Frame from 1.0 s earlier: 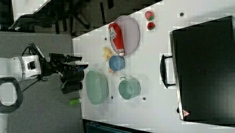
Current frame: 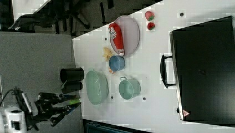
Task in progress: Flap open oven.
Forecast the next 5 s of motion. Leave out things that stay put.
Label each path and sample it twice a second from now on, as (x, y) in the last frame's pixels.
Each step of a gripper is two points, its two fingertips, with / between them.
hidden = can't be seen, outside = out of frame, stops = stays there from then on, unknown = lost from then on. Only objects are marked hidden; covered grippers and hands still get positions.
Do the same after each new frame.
blue oven door with black handle: (172, 71) (172, 71) (172, 71) (172, 71) (172, 71) (172, 71) (170, 71) (168, 71) (166, 71) stops
black two-finger gripper: (76, 97)/(80, 104) (97, 92)/(101, 96) (124, 86)/(126, 90) (143, 77)/(146, 79) (157, 74)/(161, 74) (167, 76)/(171, 76) (164, 74)/(168, 73) (161, 71)/(165, 71) (158, 70)/(162, 70) (155, 72)/(158, 72) (152, 72)/(156, 73)

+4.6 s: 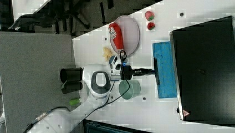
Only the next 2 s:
black two-finger gripper: (154, 72)/(158, 73) (152, 72)/(155, 73) (149, 73)/(152, 73) (129, 65)/(131, 66) (107, 55)/(109, 57)

